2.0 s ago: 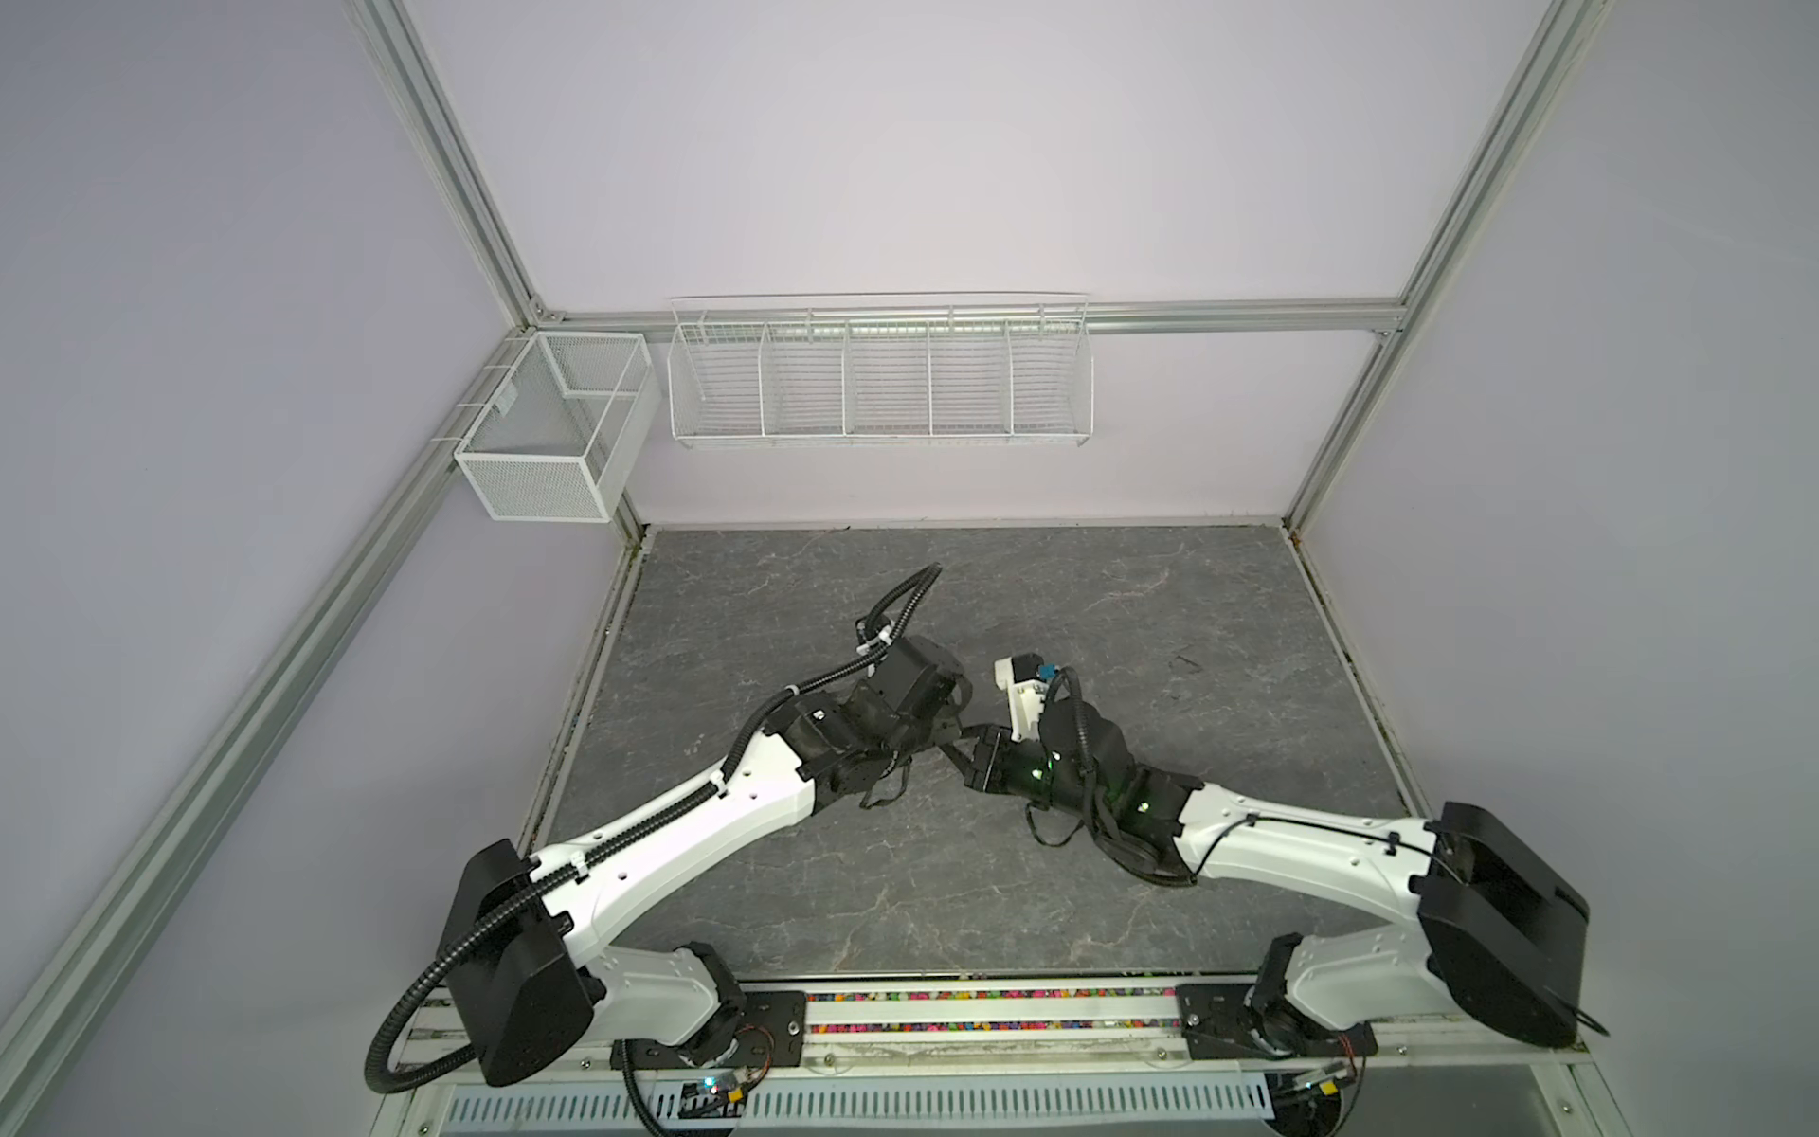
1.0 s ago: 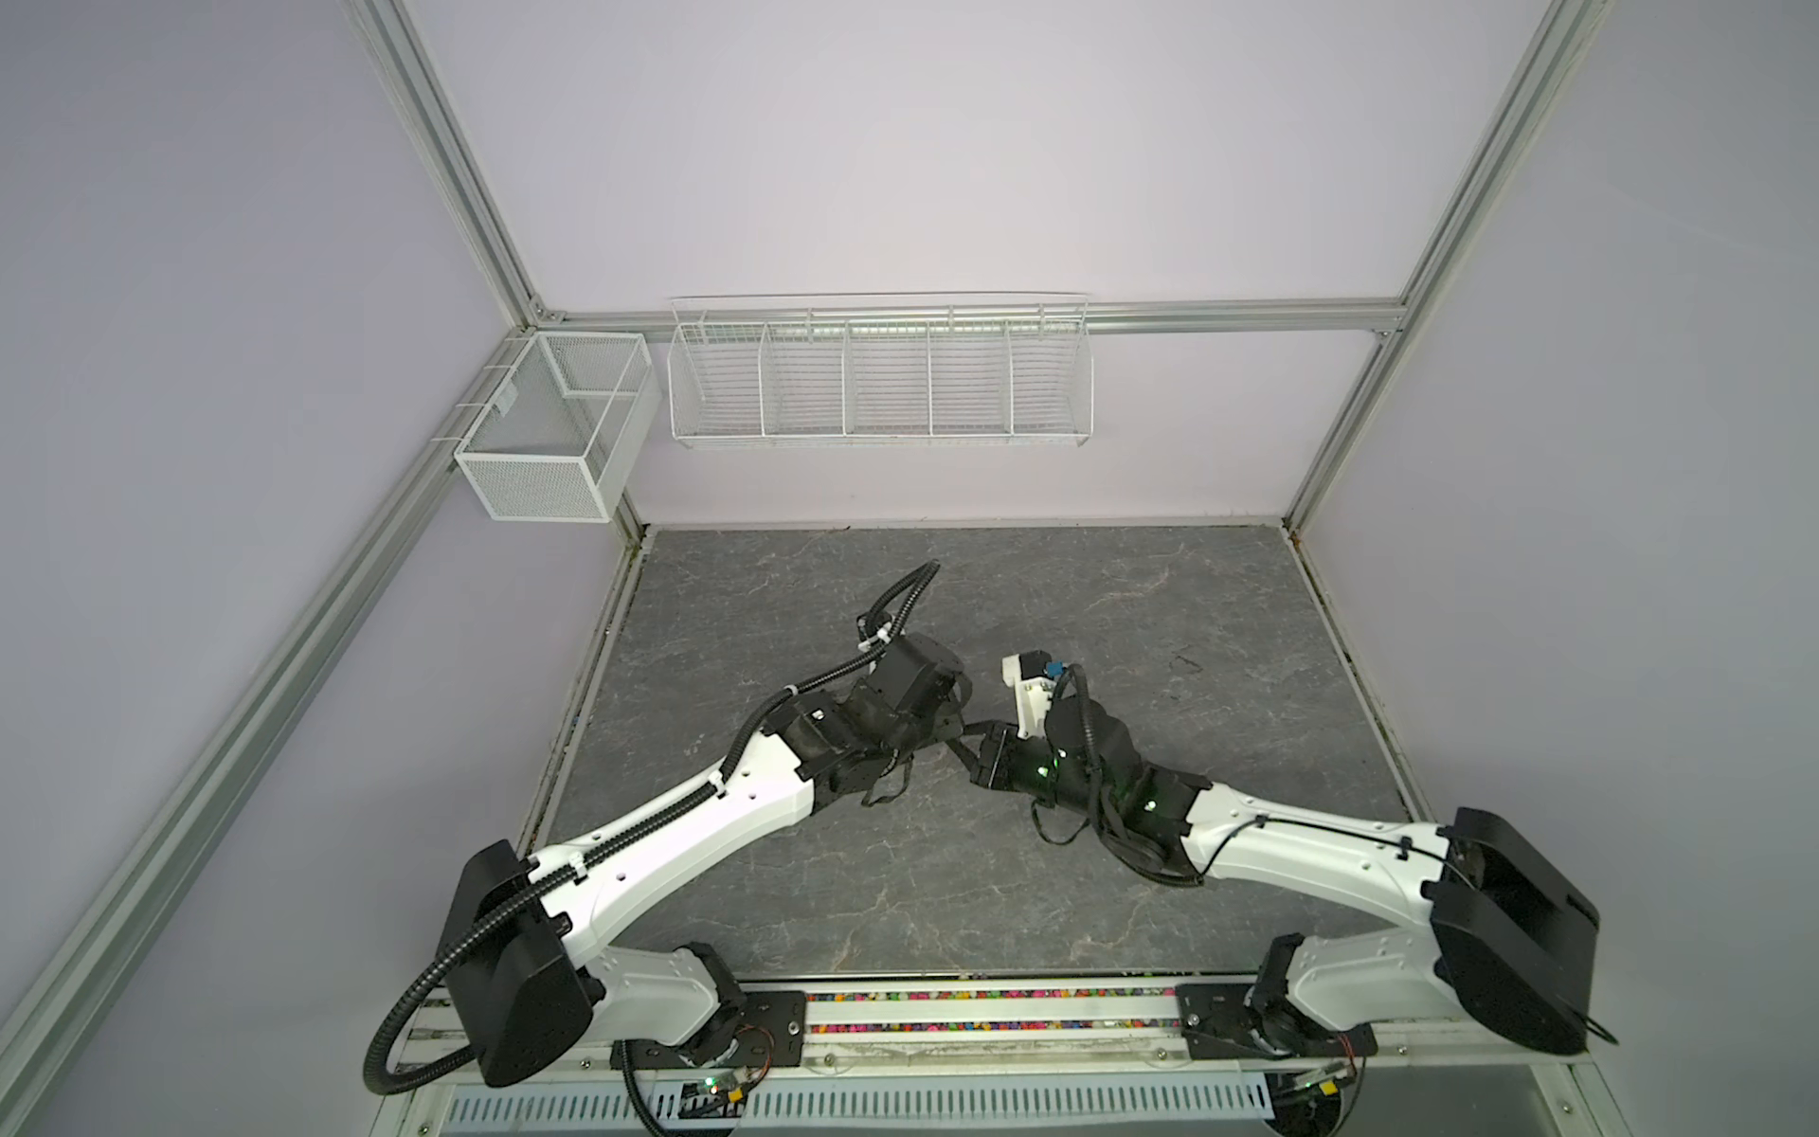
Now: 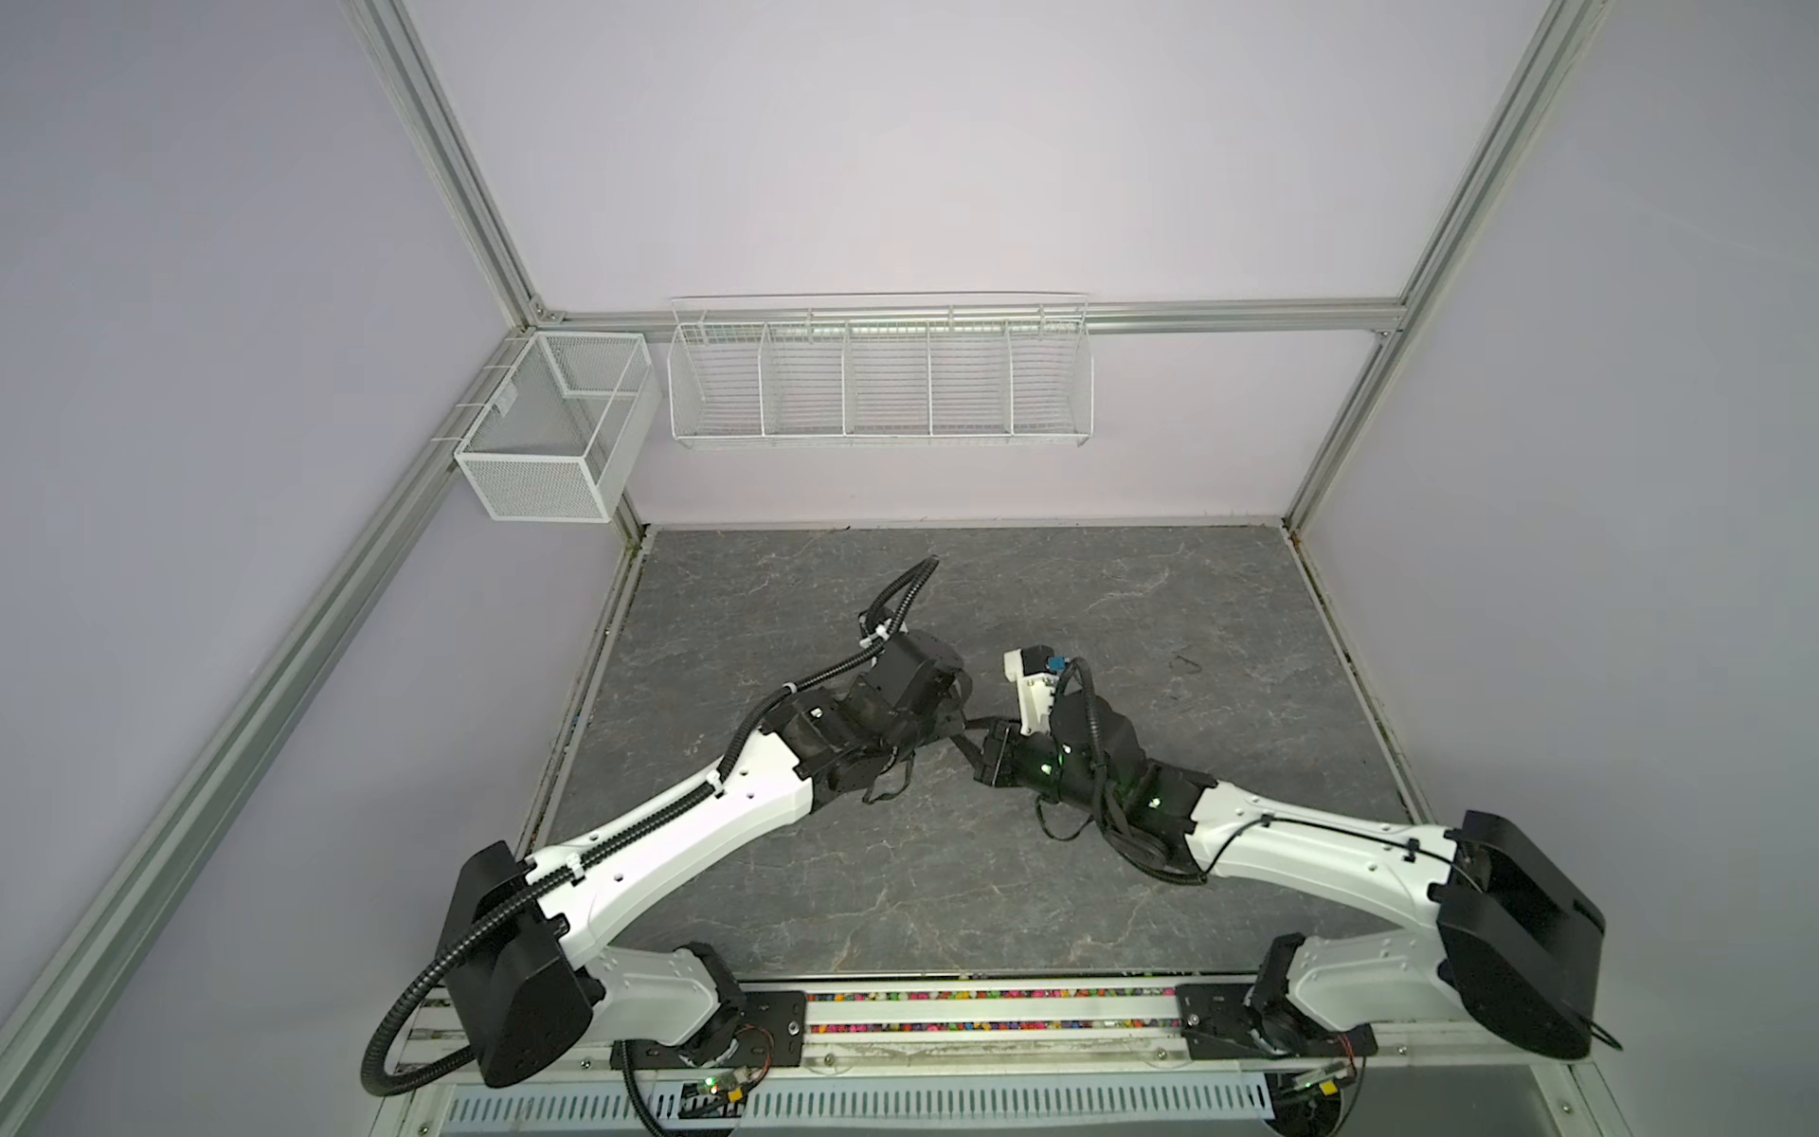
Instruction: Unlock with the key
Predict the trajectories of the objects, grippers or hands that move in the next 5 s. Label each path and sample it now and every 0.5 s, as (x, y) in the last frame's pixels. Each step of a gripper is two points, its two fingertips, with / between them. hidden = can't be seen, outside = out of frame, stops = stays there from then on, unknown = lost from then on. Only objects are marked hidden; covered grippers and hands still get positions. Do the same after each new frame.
left gripper: (941, 719)/(958, 711) (936, 717)/(953, 708) (923, 709)/(940, 701) (911, 702)/(928, 694) (913, 702)/(930, 694) (906, 698)/(923, 689) (902, 687)/(919, 678) (906, 678)/(923, 667) stops
right gripper: (949, 725)/(949, 733) (947, 723)/(947, 731) (941, 715)/(941, 724) (934, 708)/(934, 716) (937, 707)/(937, 715) (932, 702)/(932, 710) (927, 694)/(927, 702) stops

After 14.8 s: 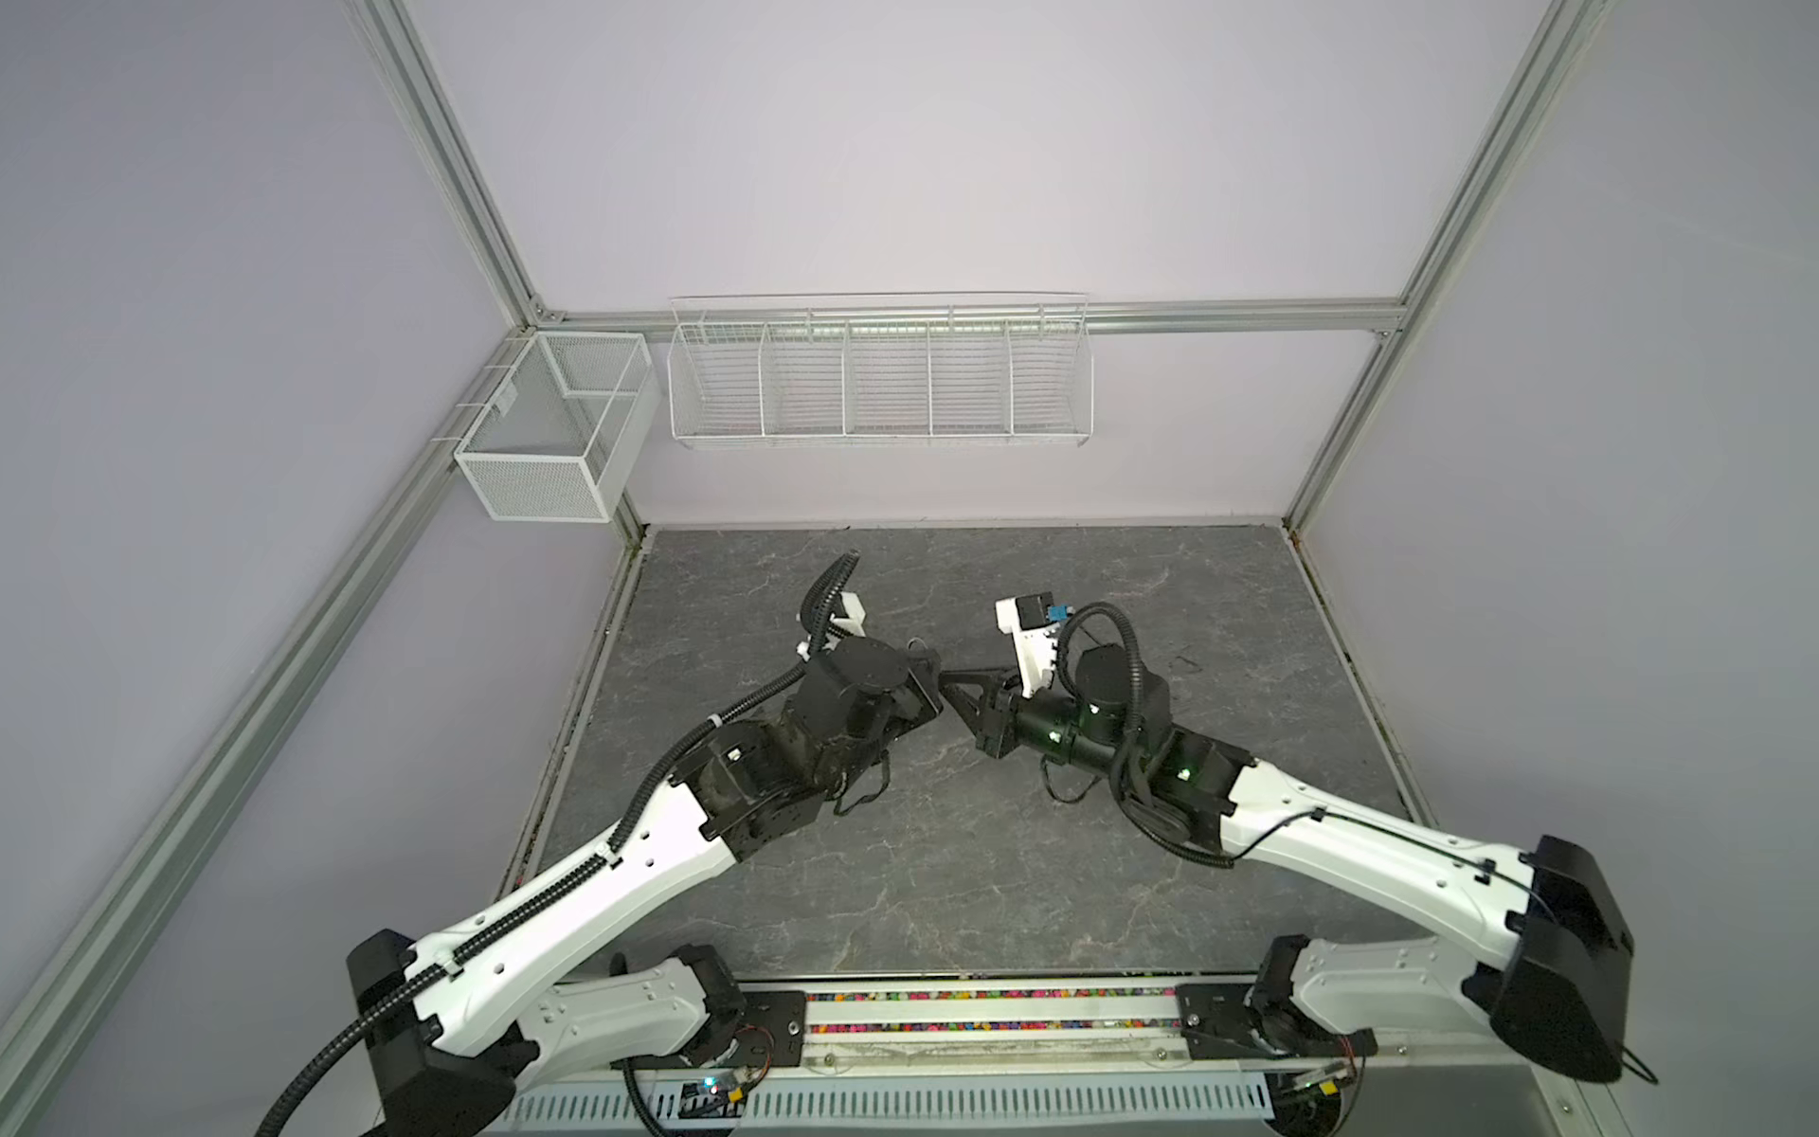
blue padlock: (921, 654) (918, 651) (916, 638) (914, 625) (914, 618) (911, 641) (924, 705) (943, 733) (946, 739) stops
left gripper: (912, 659)/(935, 651) (909, 659)/(932, 651) (907, 646)/(930, 637) (905, 633)/(928, 623) (905, 627)/(928, 616) (902, 651)/(925, 644) (914, 711)/(934, 715) (934, 732)/(954, 740) (938, 736)/(958, 748) stops
right gripper: (938, 671)/(938, 679) (935, 671)/(935, 679) (933, 659)/(933, 667) (931, 646)/(931, 655) (933, 641)/(932, 650) (959, 659)/(956, 669) (965, 689)/(962, 700) (954, 694)/(952, 708) (952, 691)/(952, 705) (961, 691)/(964, 711) (994, 691)/(995, 709)

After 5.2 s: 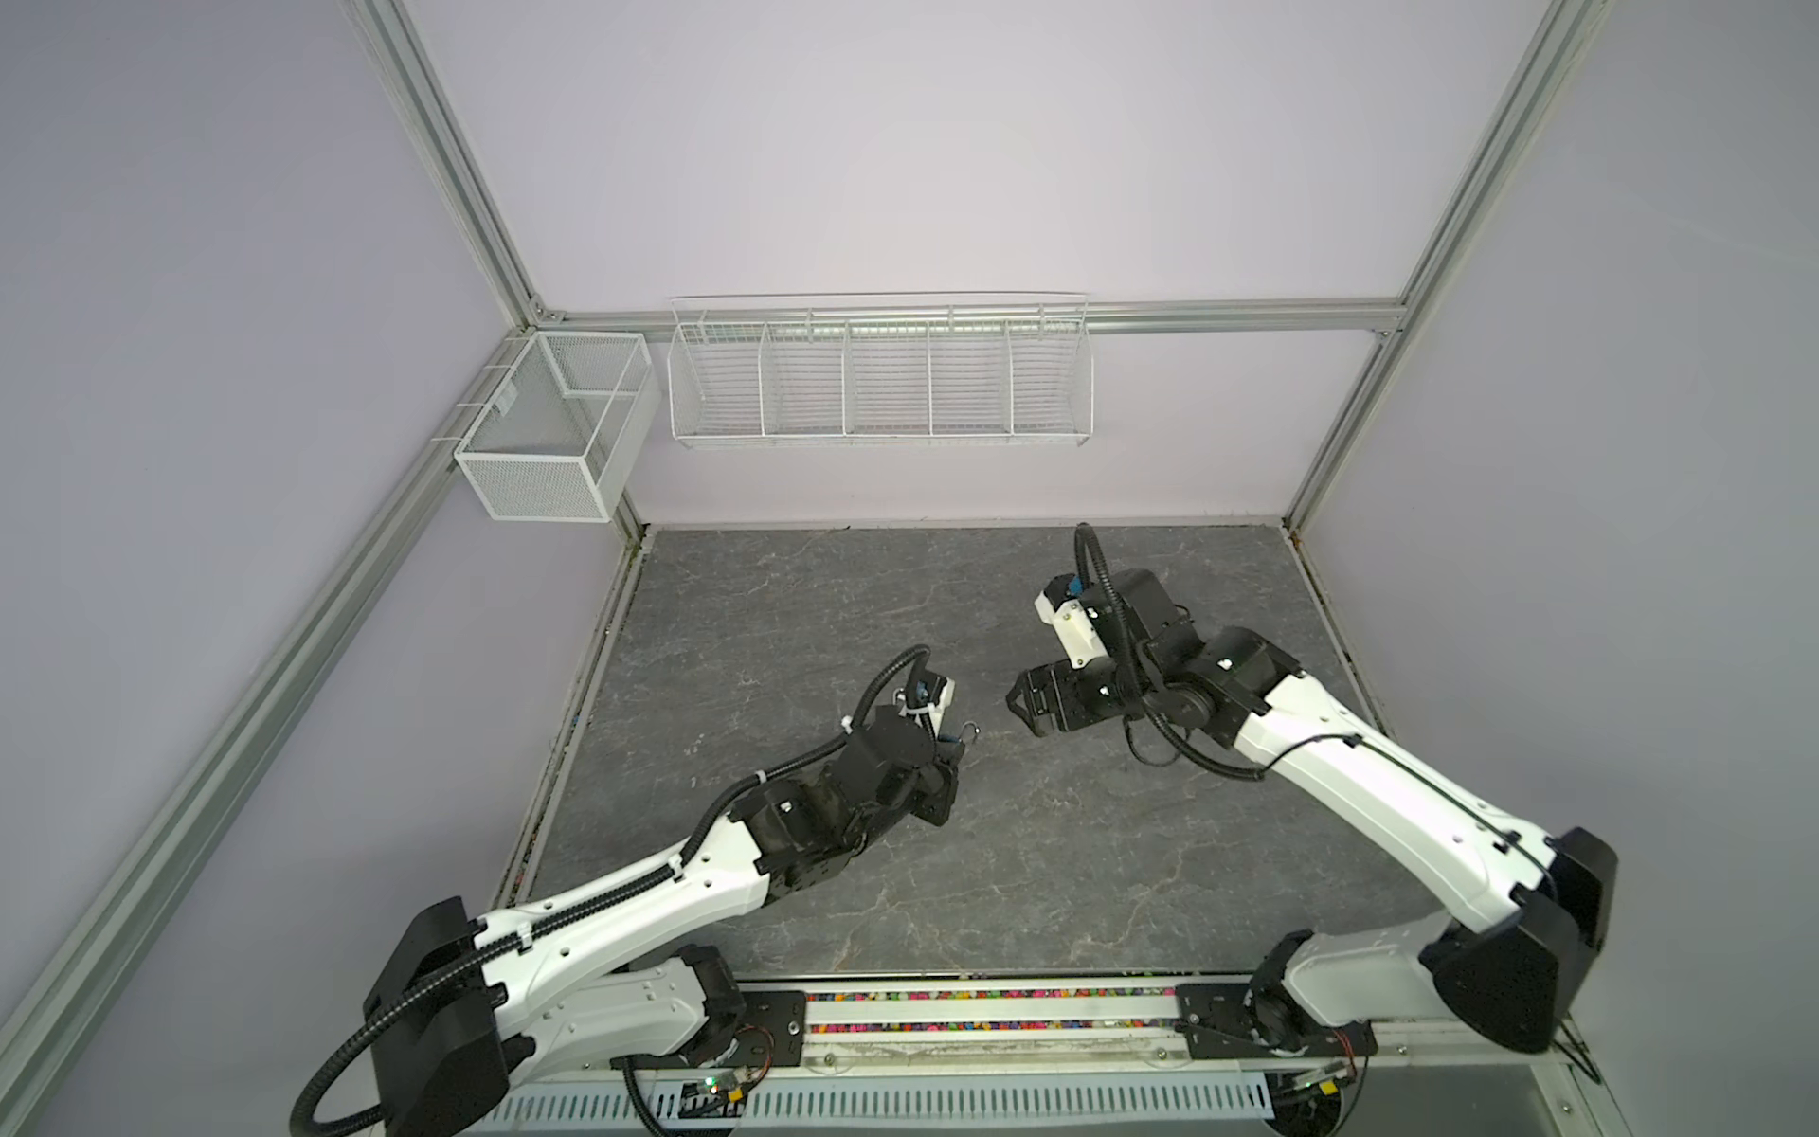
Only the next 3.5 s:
blue padlock: (955, 748) hidden hidden hidden hidden (972, 813) stops
left gripper: (944, 745)/(961, 753) (964, 810)/(992, 813) (964, 813)/(989, 816) (961, 813)/(995, 816) (939, 786)/(973, 790) (822, 723)/(862, 724) (691, 683)/(742, 676) (694, 669)/(742, 661)
right gripper: (1009, 691)/(1009, 708) (1083, 645)/(1097, 685) (1088, 637)/(1100, 674) (1082, 636)/(1096, 674) (1088, 635)/(1100, 674) (1150, 659)/(1171, 677) (1211, 691)/(1253, 682) (1188, 682)/(1233, 678)

